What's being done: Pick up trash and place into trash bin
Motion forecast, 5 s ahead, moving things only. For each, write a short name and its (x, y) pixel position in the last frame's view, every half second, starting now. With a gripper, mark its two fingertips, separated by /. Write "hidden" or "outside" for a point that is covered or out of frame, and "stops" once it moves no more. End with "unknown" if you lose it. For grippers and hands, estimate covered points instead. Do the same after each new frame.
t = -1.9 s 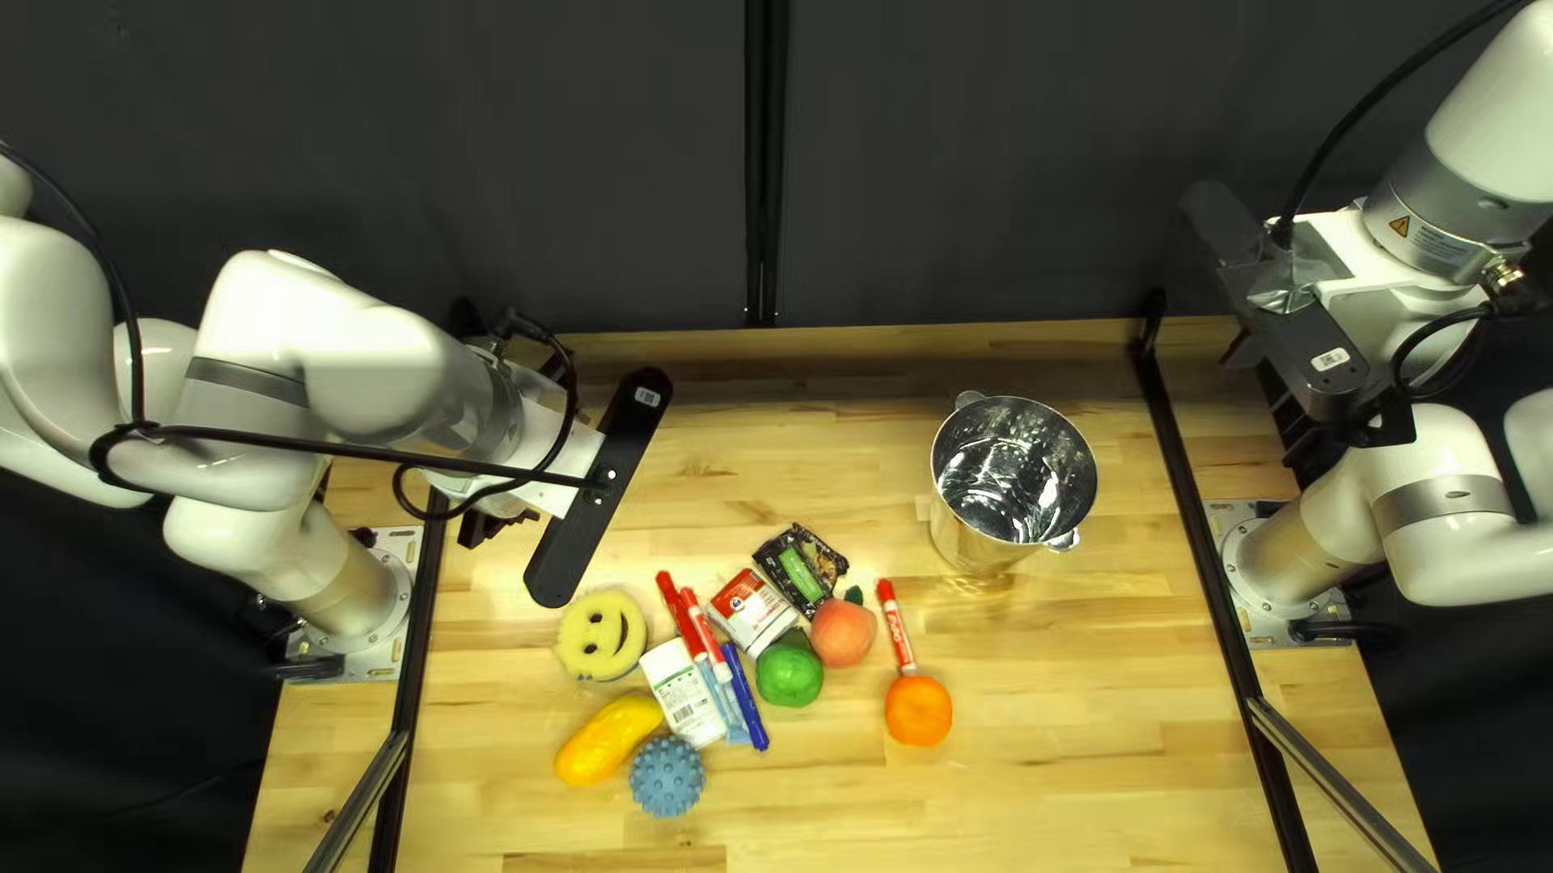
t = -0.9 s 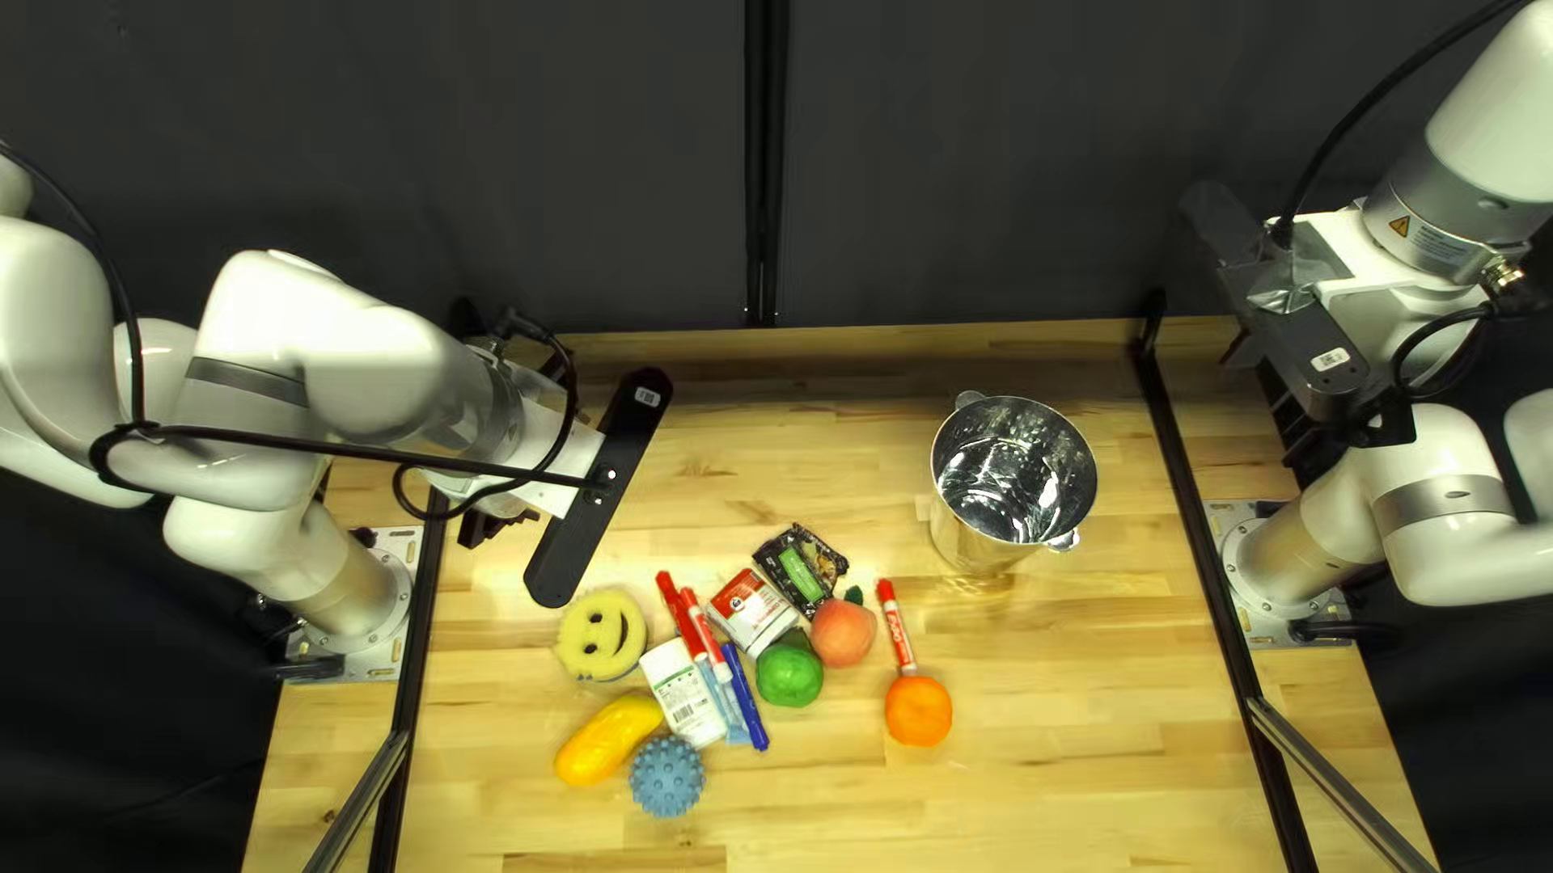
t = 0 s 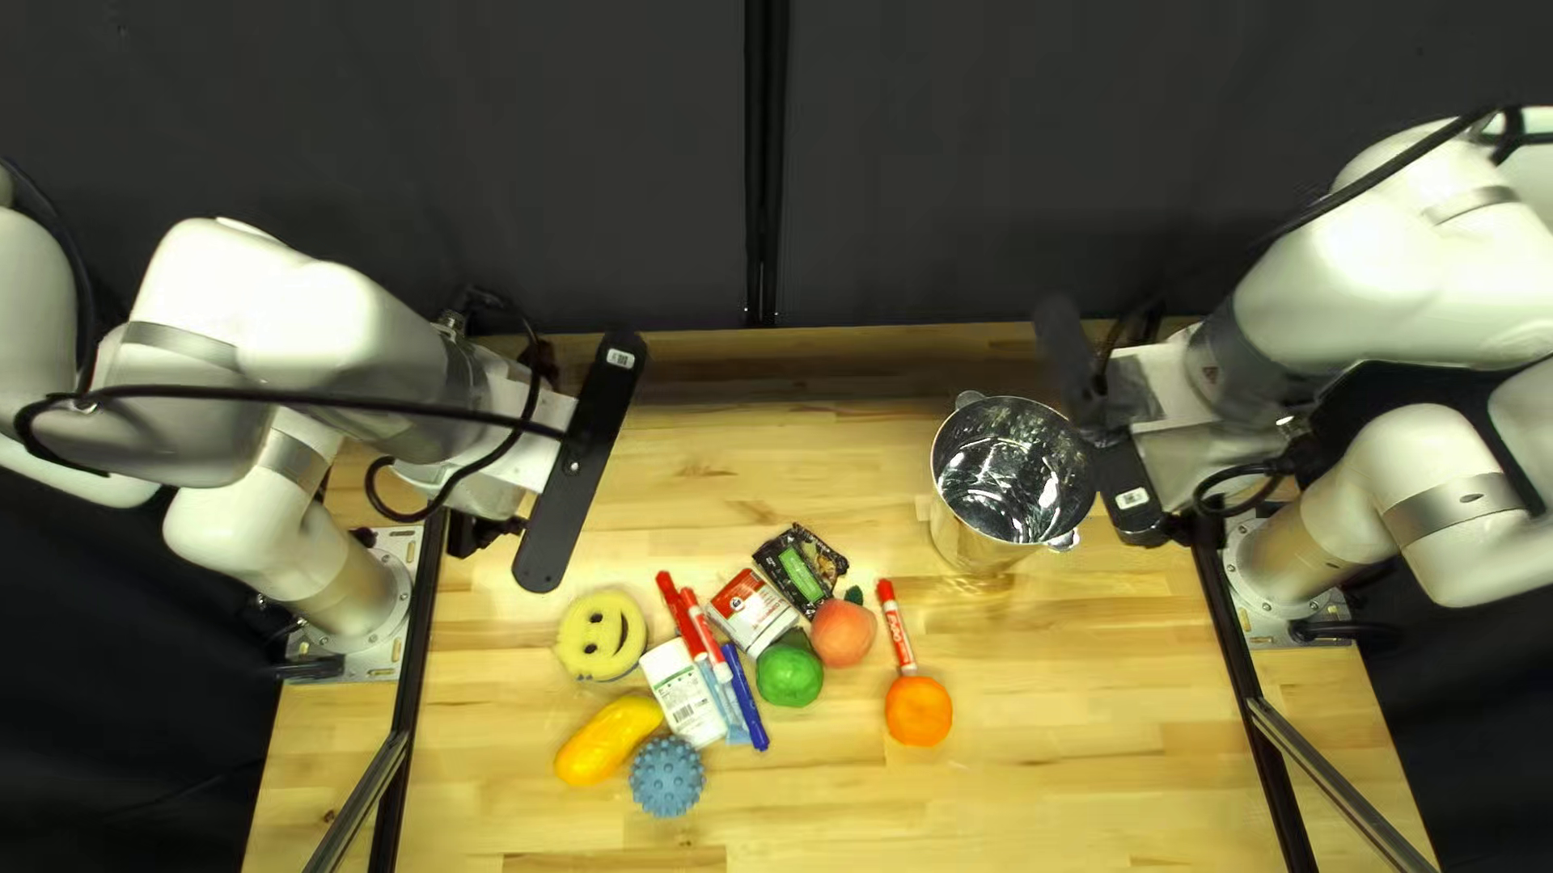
left gripper: (524, 529)/(558, 424) (531, 531)/(558, 427) (534, 536)/(553, 432) (534, 545)/(550, 440) (534, 555)/(548, 449) stops
right gripper: (1133, 538)/(1090, 436) (1110, 593)/(1063, 493) (1082, 684)/(1031, 587) (1034, 712)/(996, 608) (986, 741)/(961, 628) (956, 759)/(943, 643) (951, 764)/(946, 650) (941, 757)/(936, 661) (930, 751)/(926, 673) (944, 745)/(939, 676) (1007, 685)/(1006, 615)

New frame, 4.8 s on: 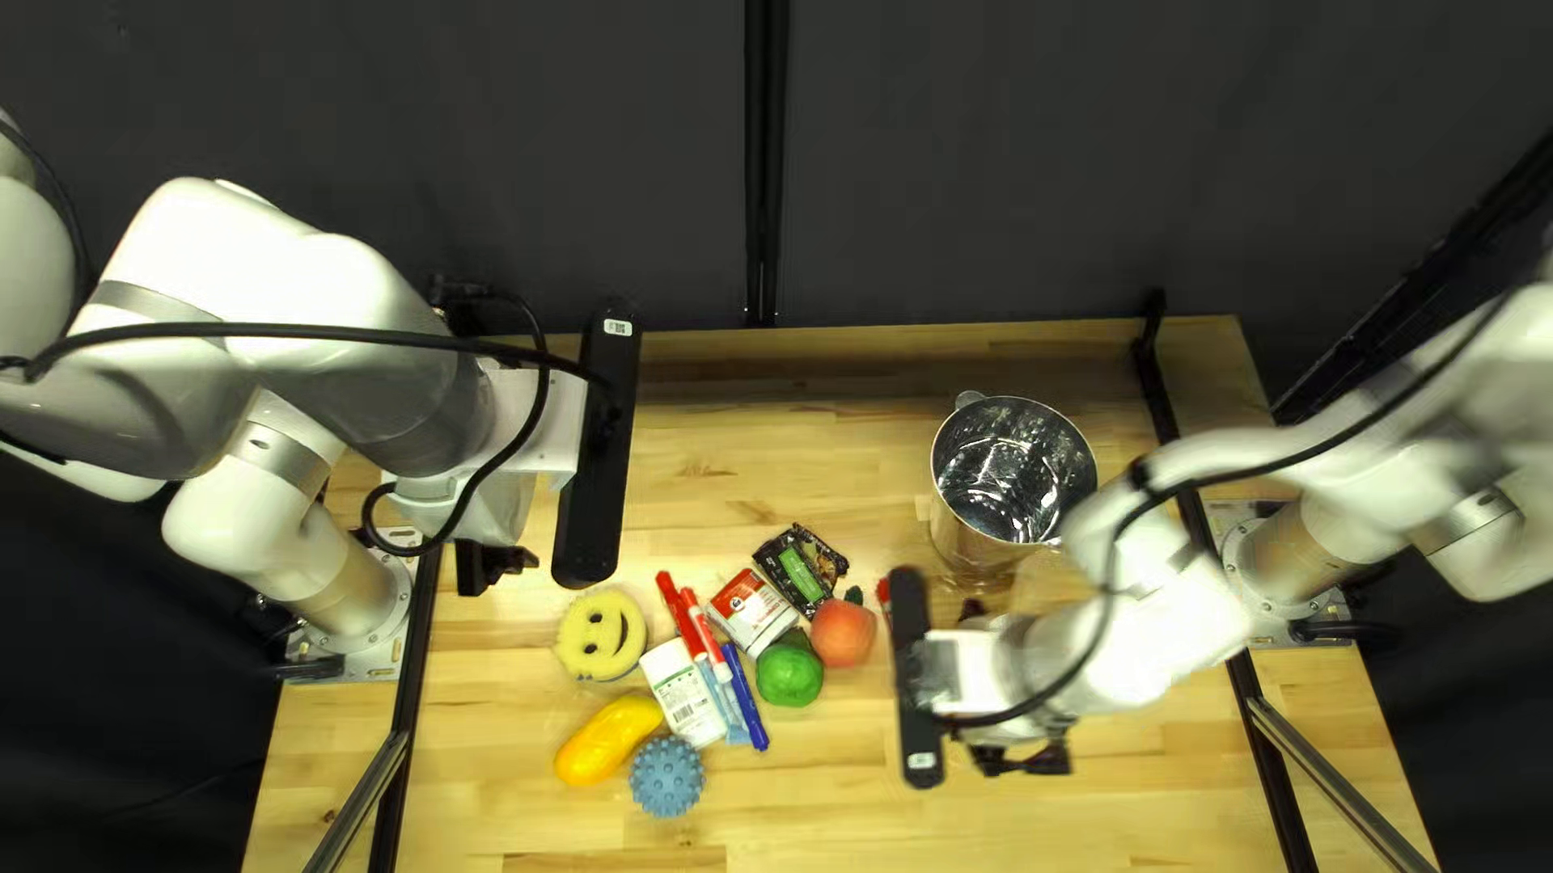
orange fruit: hidden (1060, 570) (1041, 524) (1010, 508) (990, 502) hidden hidden hidden (990, 502) hidden (990, 502)
pink peach: (842, 630) (842, 630) (842, 630) (842, 630) (842, 630) hidden hidden hidden hidden (1006, 541) (1020, 515)
right gripper: (971, 742)/(966, 672) (1057, 604)/(1062, 534) (1035, 558)/(1046, 490) (975, 617)/(961, 529) (910, 669)/(878, 569) (881, 680)/(843, 583) (873, 675)/(835, 596) (881, 669)/(850, 606) (937, 648)/(915, 580) (1009, 579)/(1008, 505) (1025, 569)/(1038, 477)

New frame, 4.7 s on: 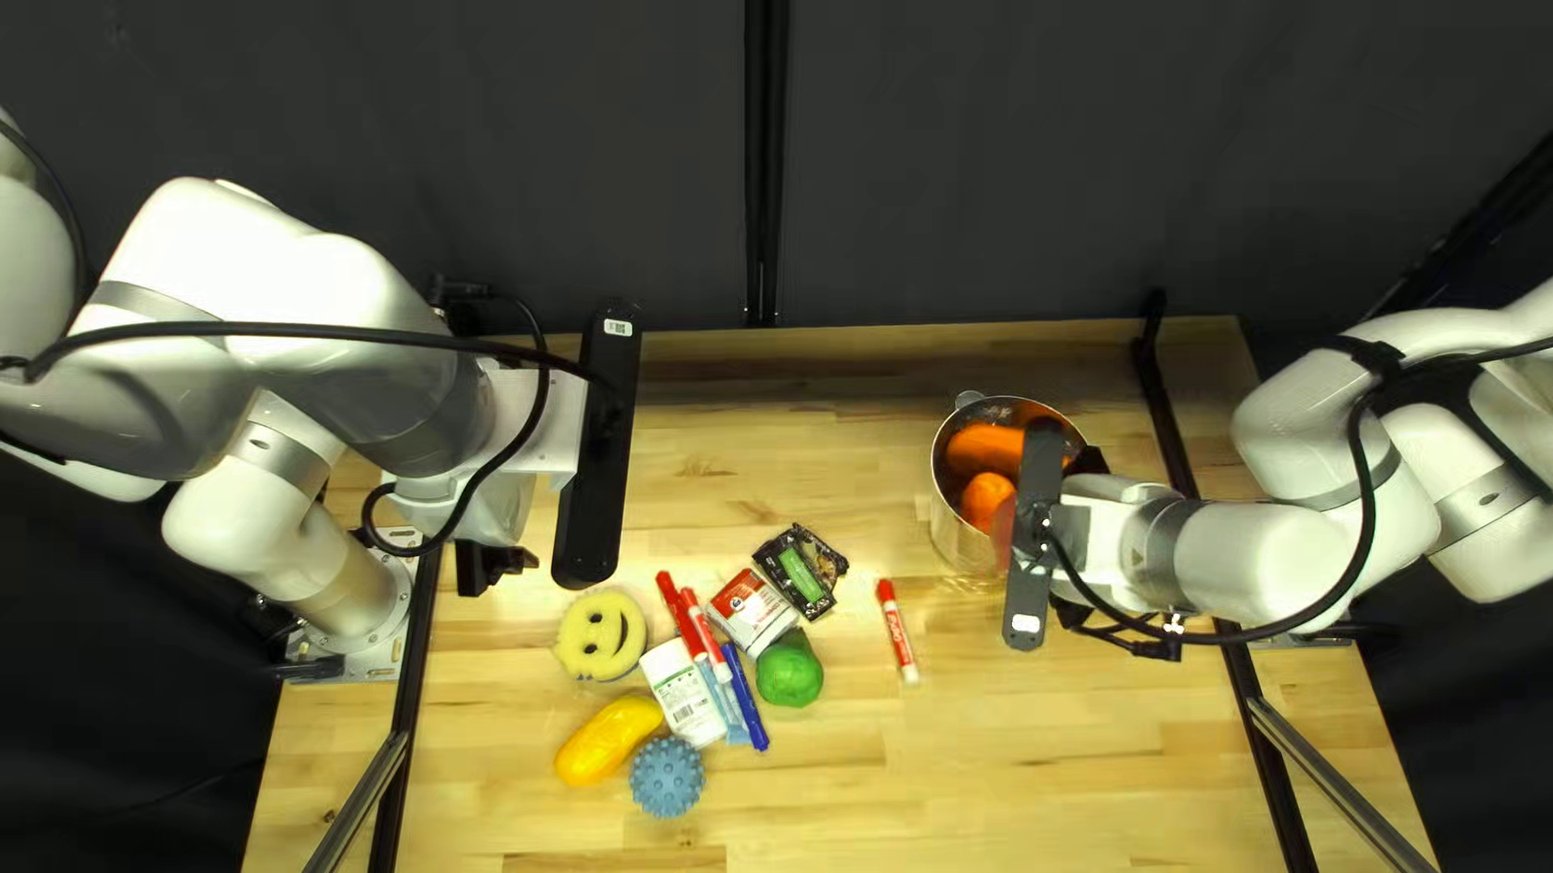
pink peach: (1026, 524) (1015, 508) (997, 526) (997, 526) hidden hidden (997, 526) stops
green lime: (789, 674) (789, 674) (789, 674) (789, 674) (789, 674) (789, 674) (829, 649) (892, 590) (957, 523) (1009, 470) (1009, 470)
right gripper: (1026, 563)/(1034, 487) (1024, 574)/(1041, 469) (941, 698)/(929, 589) (857, 713)/(859, 610) (802, 715)/(820, 617) (787, 708)/(806, 636) (826, 682)/(841, 615) (883, 640)/(906, 564) (940, 596)/(974, 508) (957, 573)/(1003, 478) (844, 621)/(901, 533)

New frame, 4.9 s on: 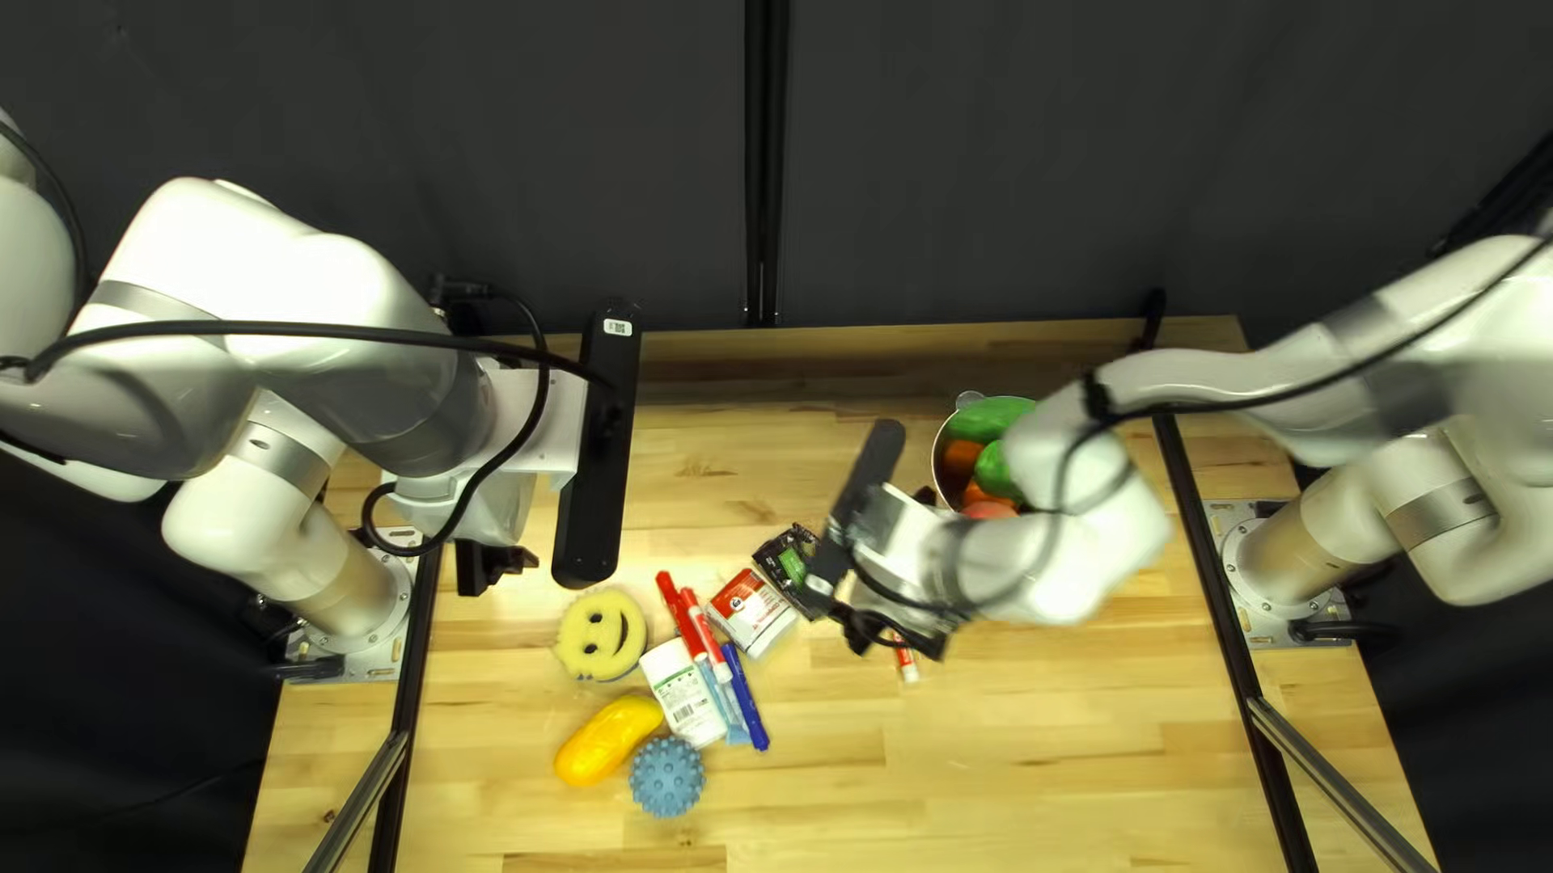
right gripper: (849, 623)/(905, 533) (828, 616)/(889, 533) (808, 608)/(873, 532) (794, 603)/(862, 531) (791, 602)/(859, 531) (791, 593)/(848, 533) (799, 575)/(832, 540) (810, 584)/(854, 535) (793, 602)/(860, 529) (776, 601)/(841, 532) (786, 585)/(826, 544)

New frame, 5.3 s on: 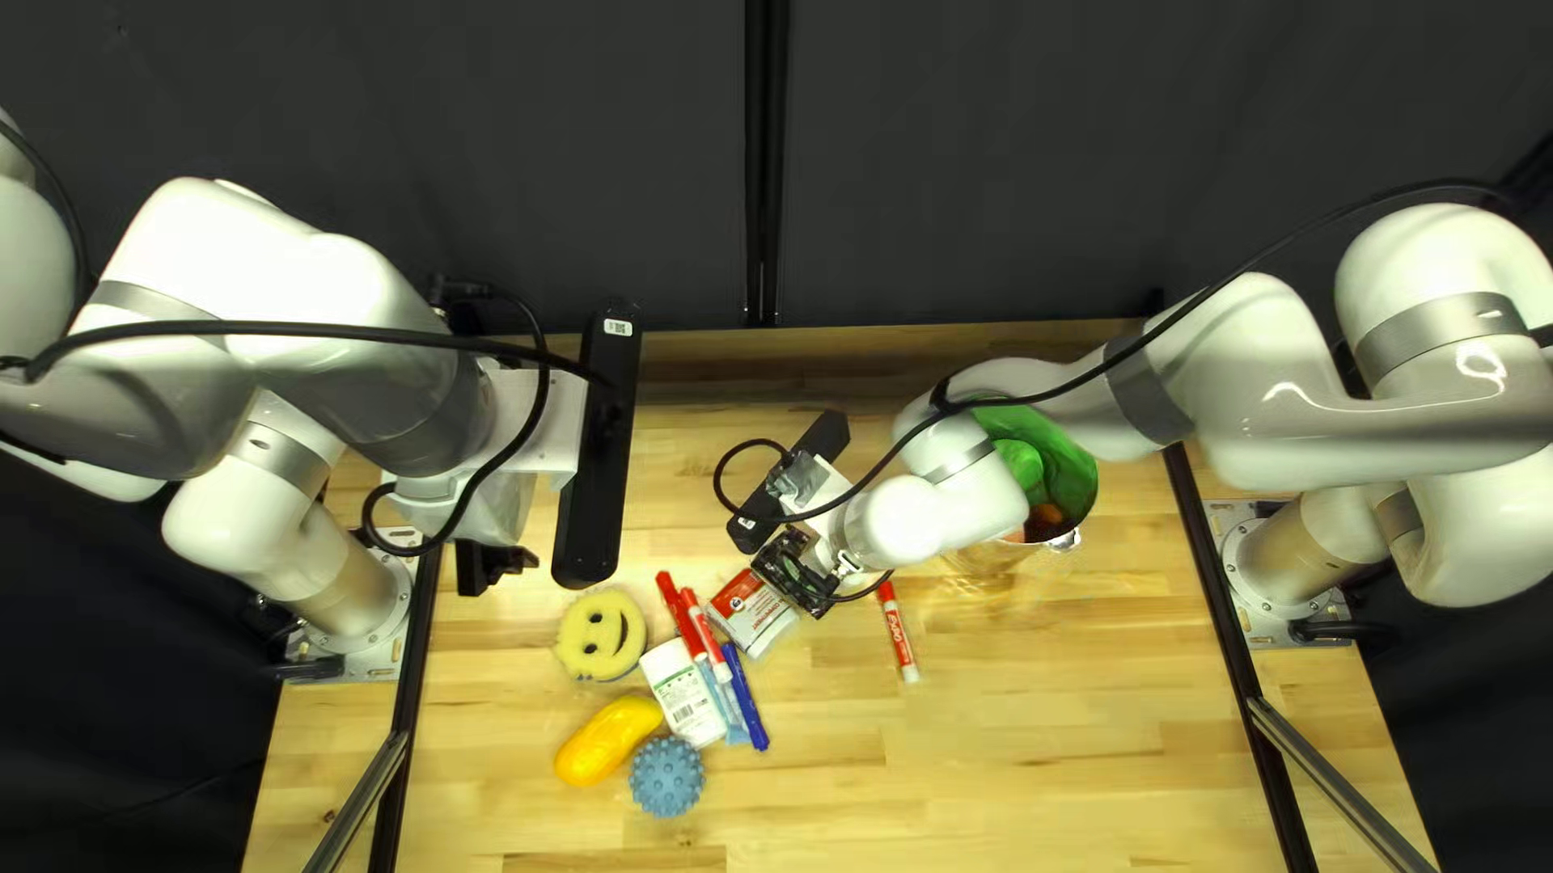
black and green packet: (796, 570) (827, 560) hidden hidden hidden (961, 480) stops
right gripper: (798, 570)/(811, 558) (835, 560)/(848, 546) (897, 549)/(927, 507) (960, 539)/(1007, 467) (981, 597)/(1014, 505) (992, 693)/(924, 606) (982, 690)/(903, 609) (975, 673)/(882, 610) (960, 657)/(854, 640) (950, 651)/(848, 643) (940, 646)/(842, 645)

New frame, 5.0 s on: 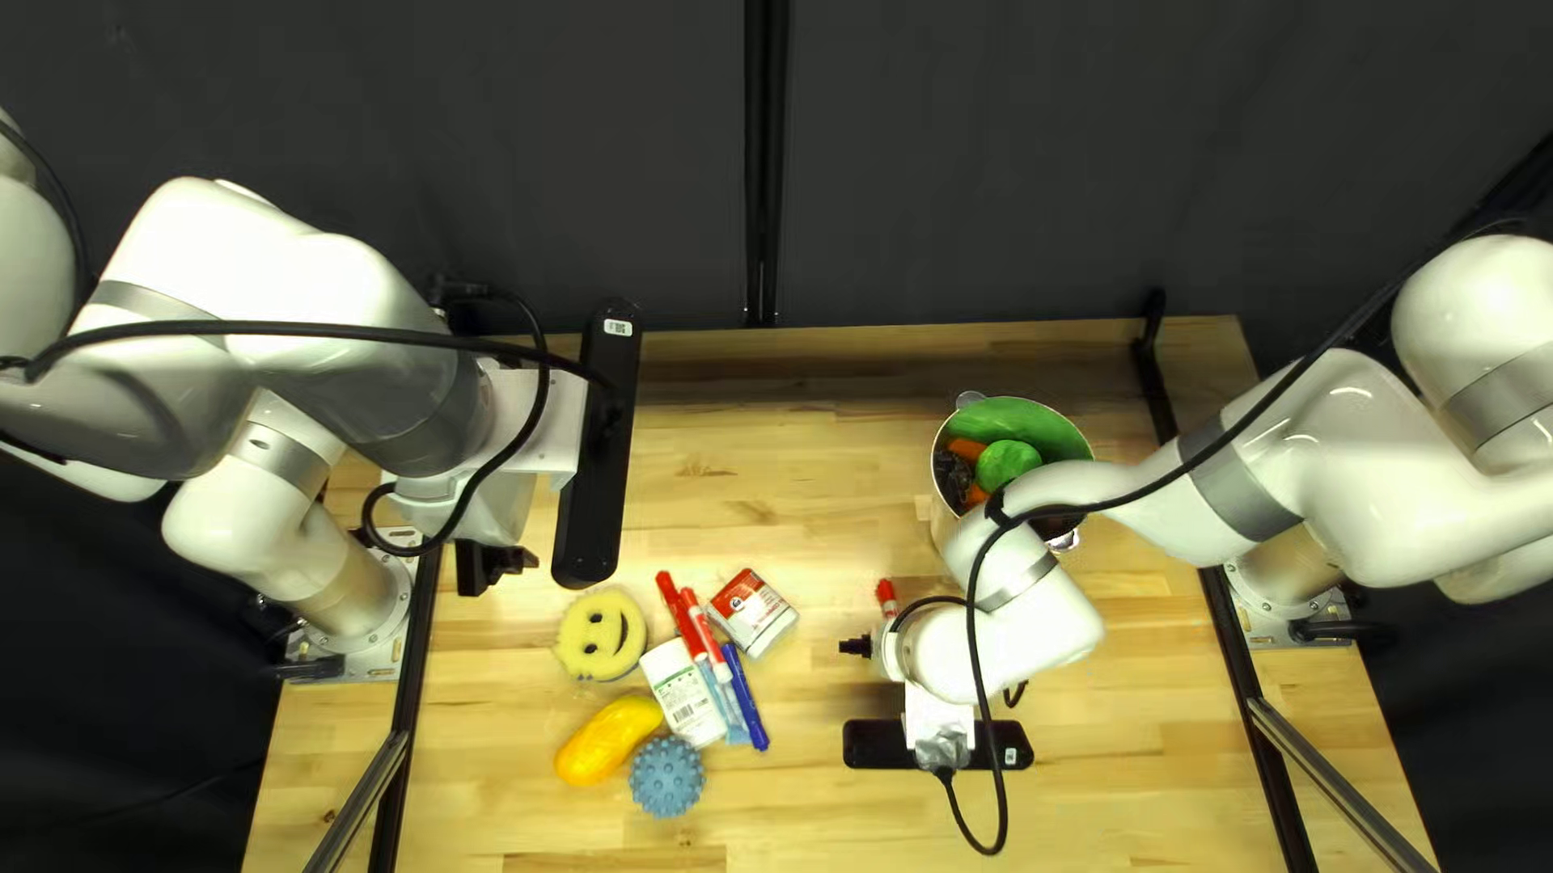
red Expo marker: (898, 630) (903, 630) (920, 638) (983, 502) hidden hidden hidden hidden hidden (973, 483) (973, 483)
right gripper: (939, 645)/(842, 645) (913, 640)/(891, 640) (932, 657)/(910, 657) (990, 519)/(967, 510) (999, 518)/(943, 475) (1004, 518)/(918, 443) (937, 566)/(871, 479) (869, 613)/(825, 516) (789, 613)/(778, 518) (735, 607)/(798, 537) (726, 638)/(796, 574)

